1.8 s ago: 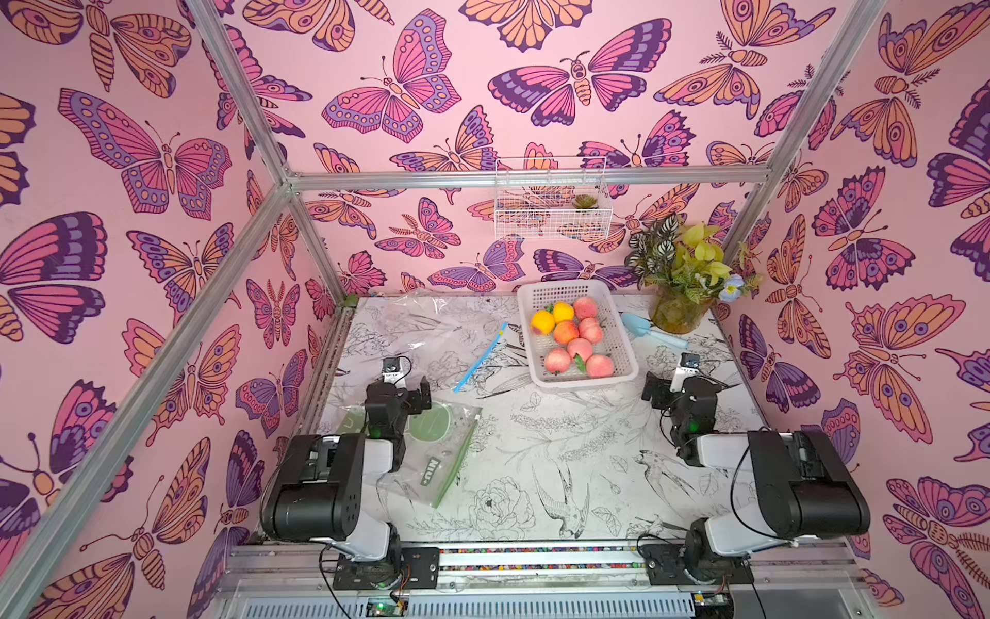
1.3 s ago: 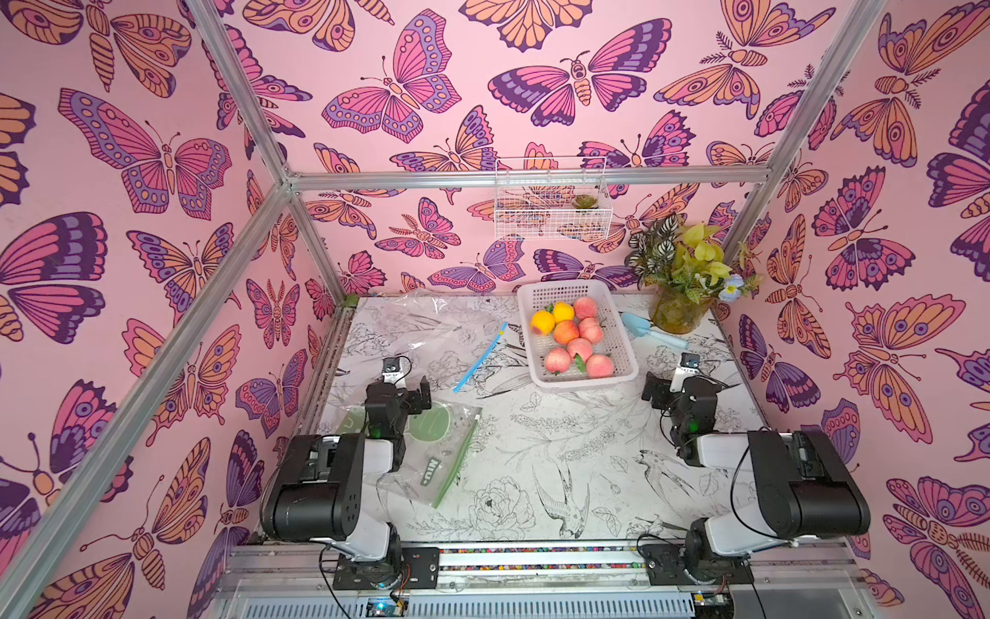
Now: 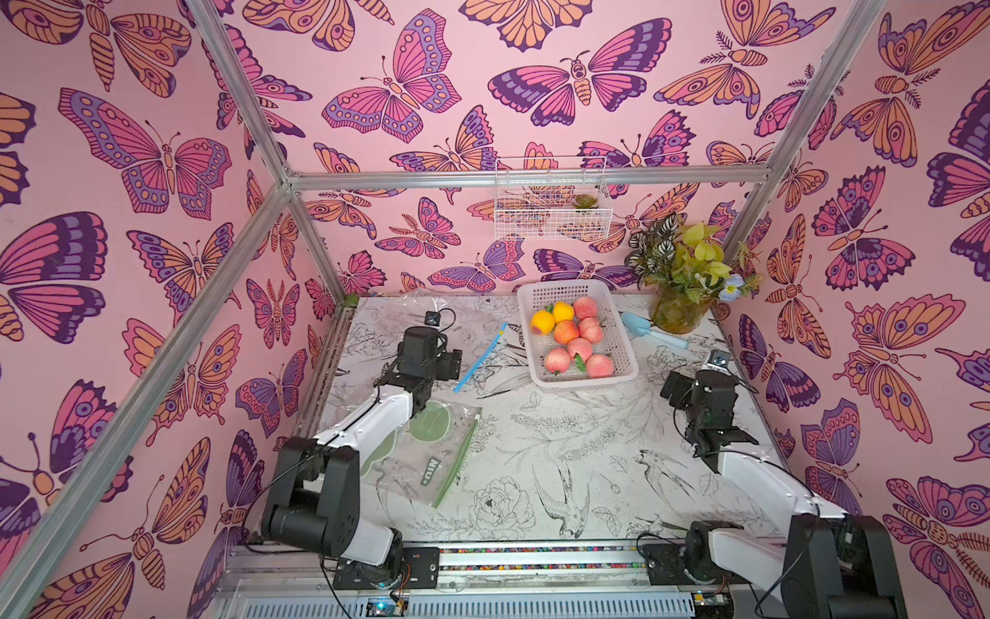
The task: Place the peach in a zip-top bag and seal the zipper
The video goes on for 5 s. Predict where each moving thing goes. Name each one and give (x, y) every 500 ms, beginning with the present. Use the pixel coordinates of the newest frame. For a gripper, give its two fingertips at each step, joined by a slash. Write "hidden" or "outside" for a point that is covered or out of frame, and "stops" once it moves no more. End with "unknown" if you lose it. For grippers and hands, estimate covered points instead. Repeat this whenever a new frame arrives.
clear zip-top bag with blue zipper: (438, 340) (438, 340) (438, 340) (438, 340) (433, 337) (436, 332) (446, 337) (458, 343) (470, 349) stops
robot's left gripper: (417, 349)/(455, 354) (455, 354)/(483, 370) (462, 355)/(481, 369) (464, 353)/(477, 364) (470, 359)/(471, 359) (470, 339)/(471, 339) (487, 341)/(487, 341) (507, 349)/(508, 349) stops
robot's right gripper: (675, 376)/(715, 391) (675, 381)/(716, 397) (674, 380)/(714, 395) (671, 380)/(710, 395) (670, 380)/(709, 394) (671, 371)/(710, 387) (607, 344)/(641, 352) (535, 339)/(560, 343) (519, 339)/(534, 345) stops

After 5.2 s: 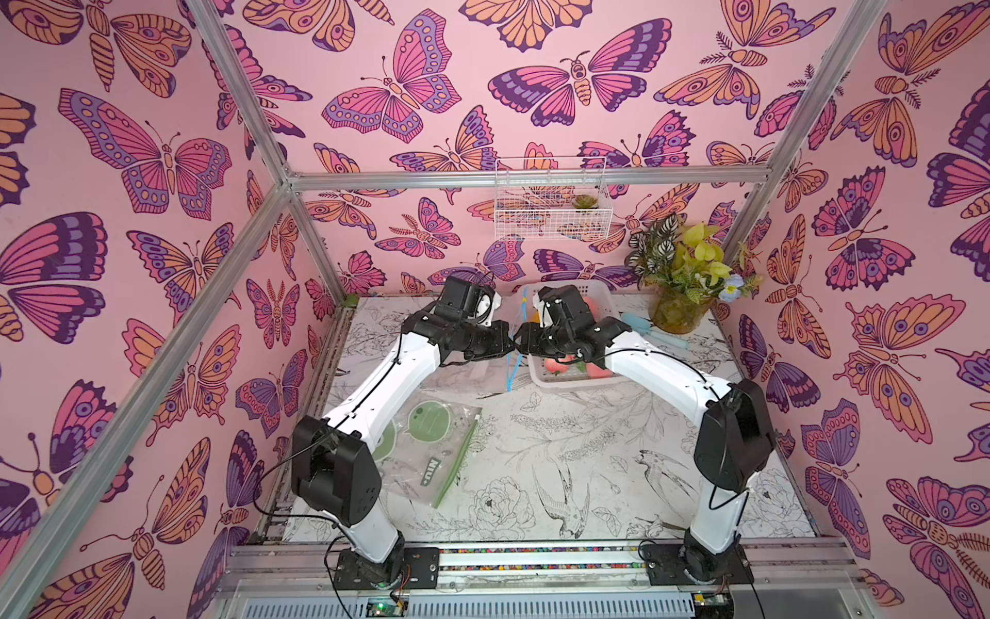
robot's left gripper: (515, 347)/(515, 347) (497, 333)/(498, 333) (507, 339)/(507, 339) (499, 334)/(500, 334) (488, 327)/(488, 327) (493, 330)/(493, 330) (494, 333)/(495, 333) stops
robot's right gripper: (511, 340)/(528, 343) (529, 344)/(548, 345) (514, 335)/(534, 337) (523, 339)/(543, 341) (527, 341)/(546, 343) (515, 335)/(536, 337) (543, 329)/(565, 334) (550, 351)/(574, 355) (544, 352)/(570, 356) (544, 358)/(569, 362) (550, 360)/(572, 365)

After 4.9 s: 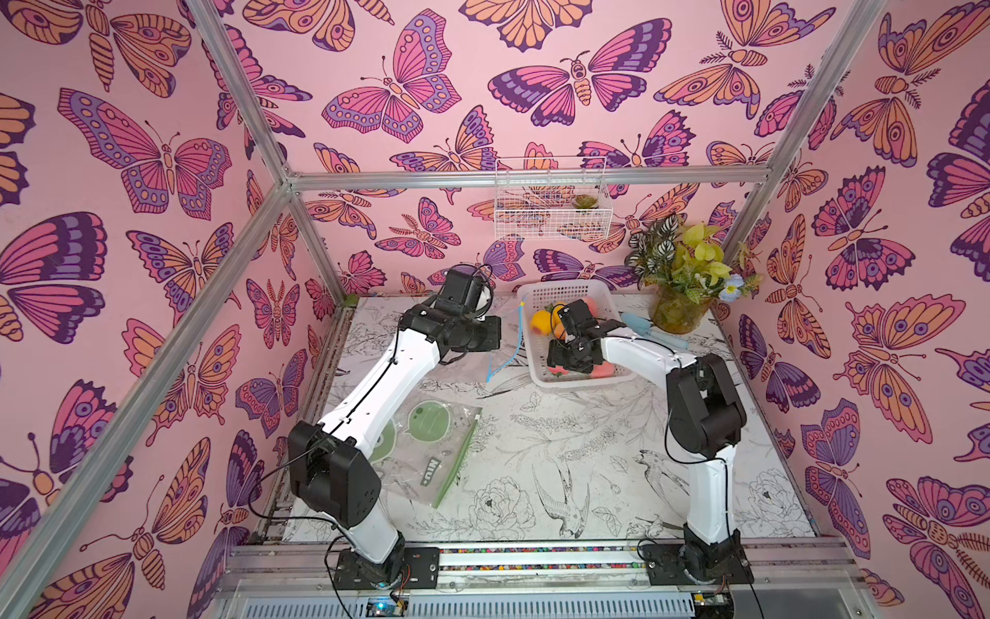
pink peach: (558, 362) (566, 342) (546, 330) (528, 333) (517, 337) (520, 345) (483, 358) (462, 365) stops
robot's right gripper: (548, 360)/(570, 365) (559, 338)/(580, 343) (541, 327)/(559, 327) (511, 338)/(526, 336) (513, 339)/(531, 337) (512, 344)/(532, 342) (510, 344)/(535, 340) (539, 333)/(568, 329) (572, 344)/(603, 342) (587, 350)/(617, 349) (587, 360)/(616, 360)

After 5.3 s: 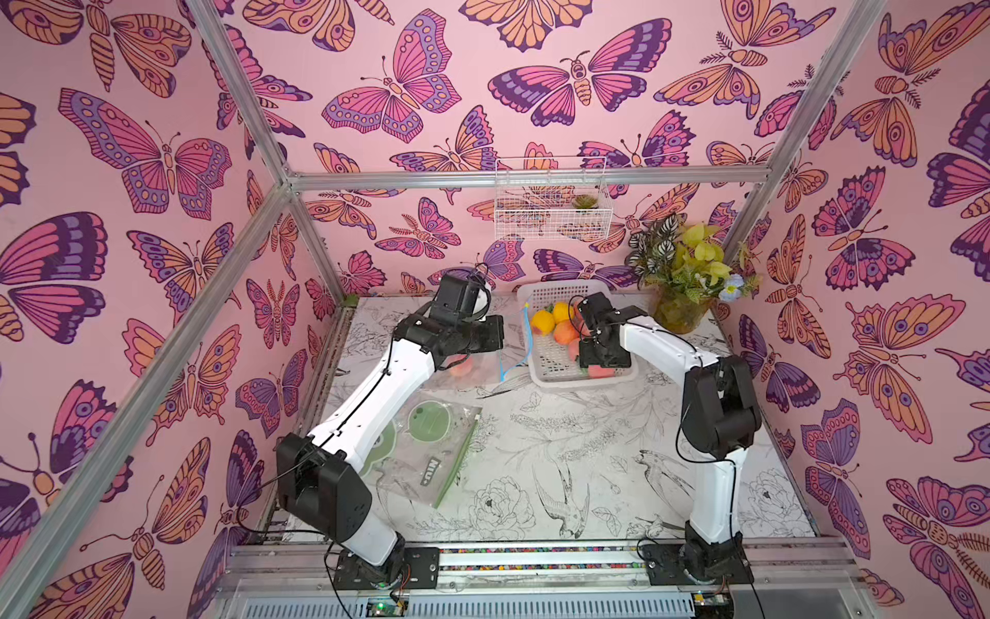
pink peach: (600, 367) (600, 367) (599, 357) (592, 344) (564, 327) (539, 335) (524, 344) (514, 350) (485, 356) stops
robot's right gripper: (588, 363)/(616, 364) (587, 366)/(612, 367) (588, 361)/(612, 365) (581, 340)/(603, 345) (556, 320)/(572, 322) (523, 329)/(536, 329) (516, 338)/(532, 338) (515, 343)/(535, 342) (516, 341)/(538, 339) (542, 332)/(569, 332) (567, 339)/(595, 344)

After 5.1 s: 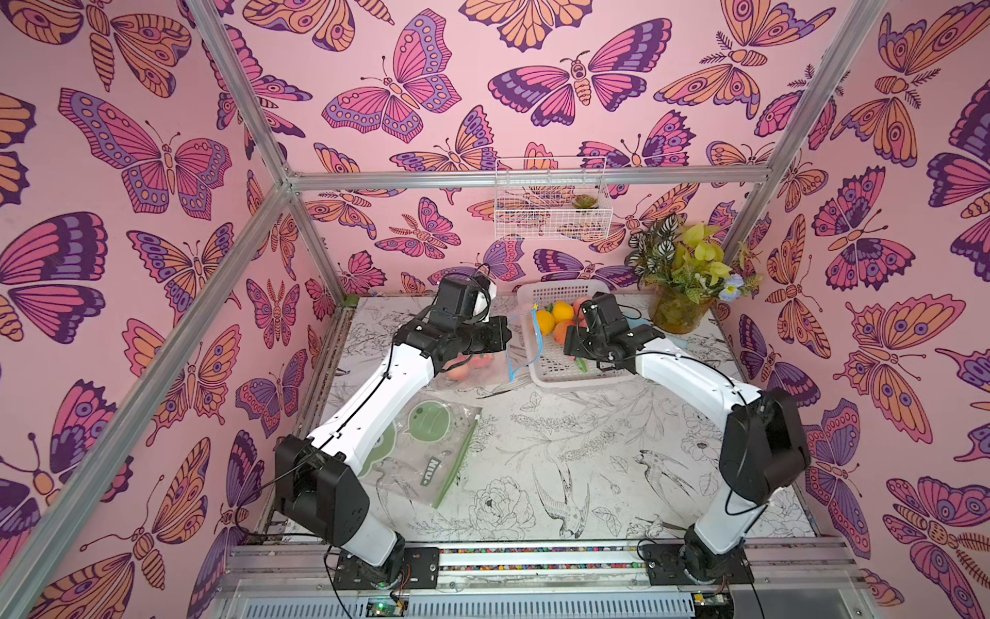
pink peach with green leaf: (580, 351) (580, 351) (580, 351) (580, 351) (584, 353) (589, 338) (574, 332) (547, 337) (528, 343) (524, 347) (495, 364)
robot's right gripper: (566, 340)/(594, 346) (571, 344)/(601, 351) (569, 340)/(597, 348) (566, 342)/(591, 351) (571, 348)/(592, 356) (582, 325)/(602, 334) (568, 319)/(586, 323) (534, 325)/(550, 323) (519, 338)/(535, 336) stops

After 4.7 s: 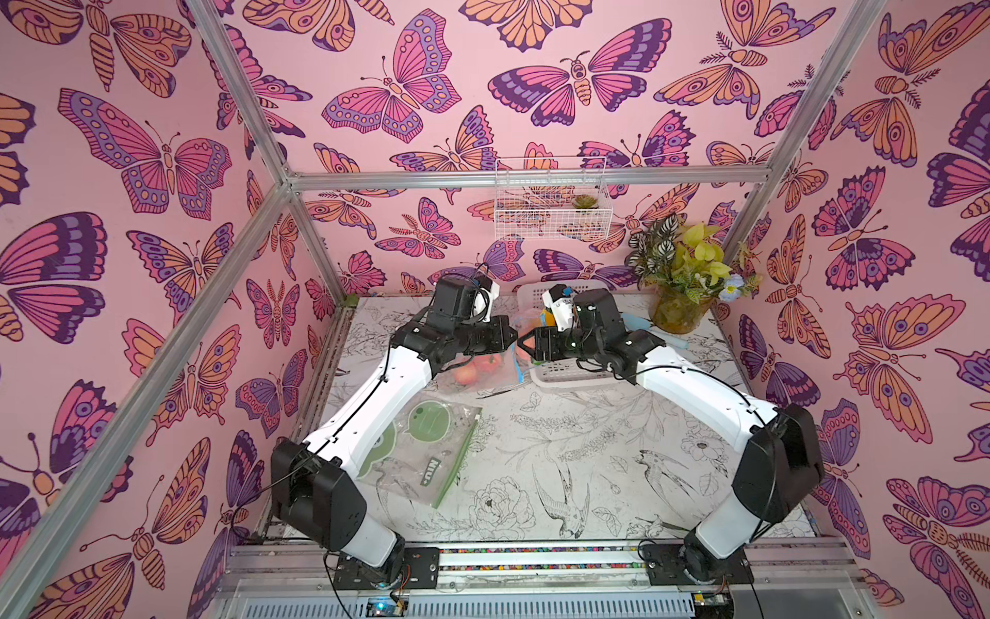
pink peach with green leaf: (523, 348) (476, 374) (471, 378) stops
robot's right gripper: (518, 341)/(538, 339) (517, 339)/(540, 337) (546, 331)/(574, 330) (567, 333)/(594, 338) (564, 327)/(587, 333) (558, 322)/(580, 326) (556, 327)/(578, 330) (557, 336)/(578, 338) (553, 333)/(578, 335) (553, 337)/(574, 339) (564, 326)/(586, 329)

